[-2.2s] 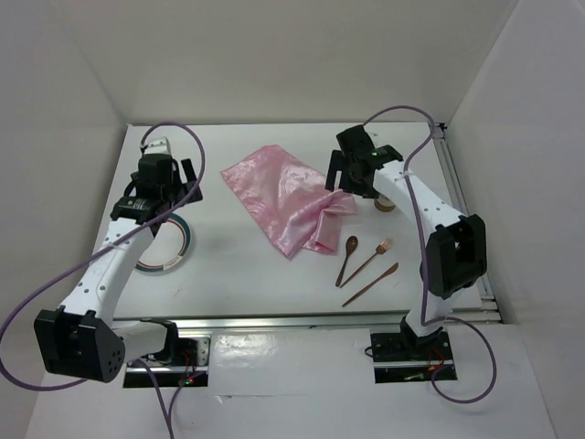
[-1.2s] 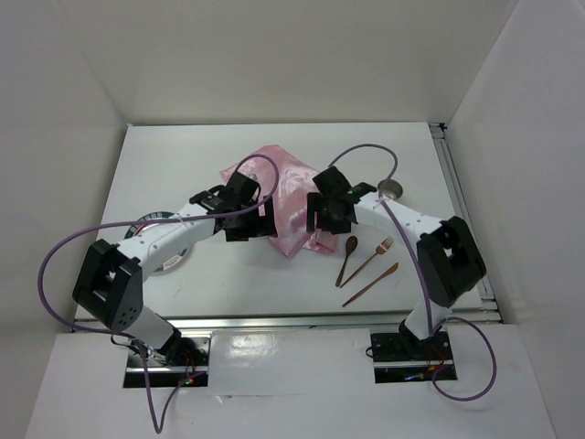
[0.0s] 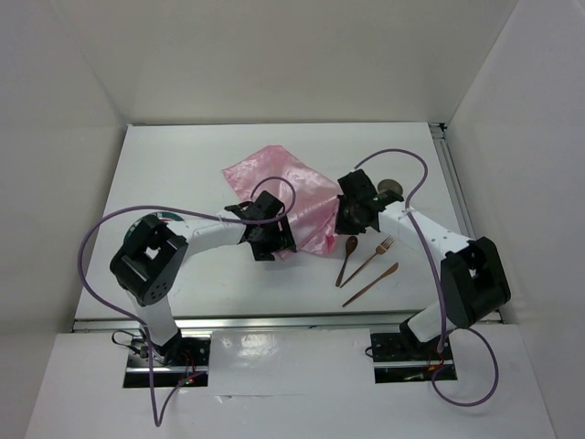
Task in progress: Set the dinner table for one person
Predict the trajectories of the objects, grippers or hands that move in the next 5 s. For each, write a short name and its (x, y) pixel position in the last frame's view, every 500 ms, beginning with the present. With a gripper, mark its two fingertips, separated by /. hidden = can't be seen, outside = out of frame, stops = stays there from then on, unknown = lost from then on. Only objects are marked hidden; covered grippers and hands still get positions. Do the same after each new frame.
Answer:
pink satin cloth: (287, 198) (290, 197) (284, 187) (253, 169) (258, 187) (263, 194) (264, 196) (269, 198) (276, 201) (279, 205) (279, 205)
robot's left gripper: (274, 259)/(295, 250) (278, 247)/(278, 247) (244, 160)/(244, 160) (173, 126)/(173, 126) (166, 141)/(166, 141) (189, 143)/(207, 128) (210, 181)/(220, 176) (221, 216)/(232, 210) (236, 225)/(248, 221) (173, 212)/(193, 196) (152, 283)/(164, 255)
robot's right gripper: (338, 231)/(338, 231) (341, 227)/(341, 227) (343, 197)/(343, 197) (353, 139)/(353, 139) (363, 130)/(363, 130) (320, 128)/(345, 127) (322, 172)/(330, 173) (309, 211)/(317, 212) (330, 223)/(338, 225) (315, 216)/(333, 217) (300, 216)/(322, 216)

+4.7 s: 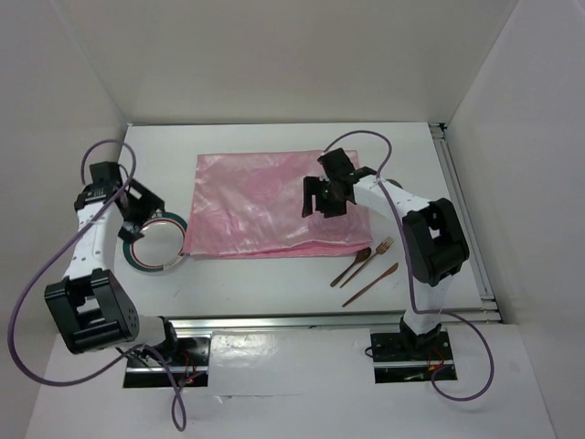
green-rimmed white plate: (157, 241) (157, 241) (157, 239) (159, 222) (185, 181) (247, 186) (283, 193) stops
metal cup: (388, 196) (388, 196) (388, 196) (388, 196) (388, 196) (388, 196) (388, 196) (388, 196) (388, 194) (378, 169) (343, 137)
robot's left gripper: (143, 234)/(163, 210) (161, 290)/(171, 263) (158, 276)/(161, 258) (145, 248)/(145, 246) (165, 202)/(166, 201) (253, 190)/(254, 189) (261, 204)/(263, 203) (244, 219)/(264, 209) (225, 188)/(247, 180) (219, 191)/(241, 183) (213, 201)/(235, 193)
robot's right gripper: (304, 215)/(325, 215) (300, 216)/(322, 216) (305, 209)/(329, 209) (306, 209)/(330, 209) (308, 207)/(332, 208) (339, 183)/(363, 189) (374, 185)/(399, 196) (392, 189)/(411, 202) (398, 195)/(402, 197) (399, 171)/(399, 171) (356, 140)/(356, 140)

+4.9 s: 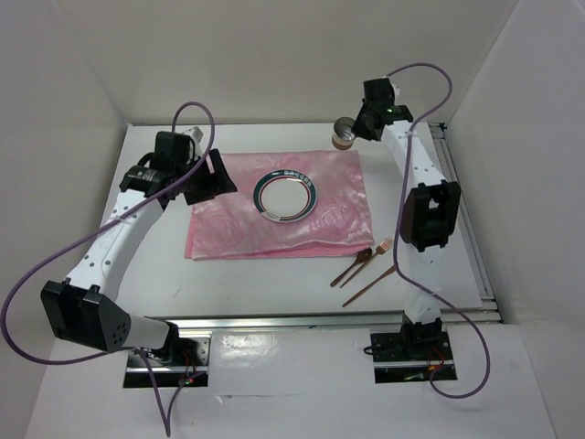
metal cup: (344, 134) (342, 151) (342, 158) stops
dark wooden spoon: (352, 266) (352, 266) (352, 266) (352, 266) (352, 266) (351, 265) (346, 264) (331, 268) (325, 225) (329, 204) (333, 209)
robot's left gripper: (213, 196)/(236, 188) (210, 208)/(232, 200) (219, 211)/(236, 206) (294, 237)/(308, 243) (335, 269)/(349, 281) (341, 266)/(351, 274) (343, 268)/(343, 268) (326, 275)/(326, 275) (322, 210)/(322, 210) (329, 211)/(329, 211) (333, 215)/(333, 215)
robot's right gripper: (359, 134)/(359, 134) (354, 155)/(354, 155) (342, 154)/(362, 162) (379, 157)/(402, 169) (404, 201)/(424, 218) (402, 201)/(422, 217) (401, 201)/(422, 217) (402, 196)/(423, 212) (402, 194)/(423, 210) (392, 216)/(411, 232) (382, 239)/(398, 255)

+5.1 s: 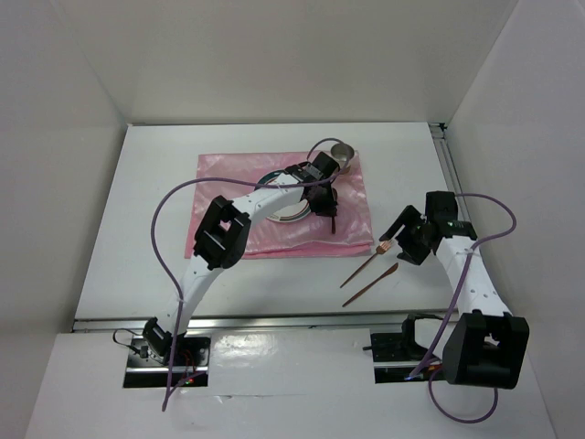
copper fork: (367, 262) (367, 262) (367, 262) (367, 262) (367, 262) (367, 262) (367, 262) (367, 262) (365, 262) (363, 221) (277, 194)
copper knife: (370, 284) (370, 284) (370, 284) (372, 284) (366, 230) (347, 216) (343, 212) stops
robot's left gripper: (331, 216)/(335, 215) (335, 214)/(348, 213) (320, 185)/(341, 184) (308, 195)/(328, 194) (294, 180)/(314, 178) (277, 184)/(297, 180) (274, 184)/(294, 180) (273, 189)/(292, 186) (270, 193)/(290, 190) (256, 181)/(276, 176) (189, 178)/(213, 164)
robot's right gripper: (382, 239)/(398, 255) (374, 248)/(388, 262) (360, 279)/(372, 290) (368, 287)/(368, 287) (367, 230)/(367, 230) (346, 214)/(346, 214) (339, 213)/(351, 213) (357, 250)/(374, 257) (359, 262)/(364, 265) (377, 233)/(377, 233) (264, 188)/(264, 188)

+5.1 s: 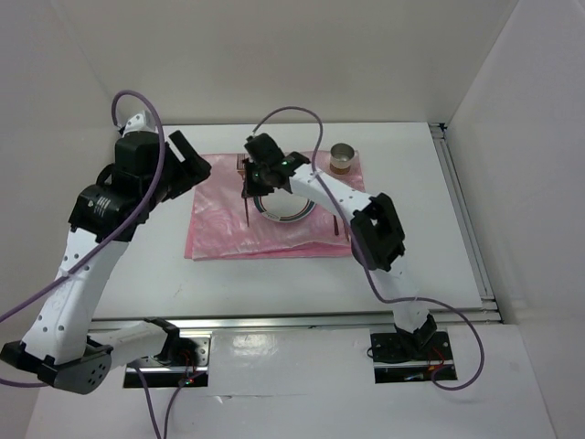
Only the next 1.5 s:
copper fork: (244, 189) (230, 198) (231, 202) (231, 203)
robot's left gripper: (183, 179)/(209, 164) (185, 198)/(213, 183) (171, 186)/(200, 170) (160, 184)/(192, 171)
robot's right gripper: (246, 195)/(246, 195) (224, 204)/(235, 204) (221, 169)/(247, 167) (375, 170)/(406, 181)

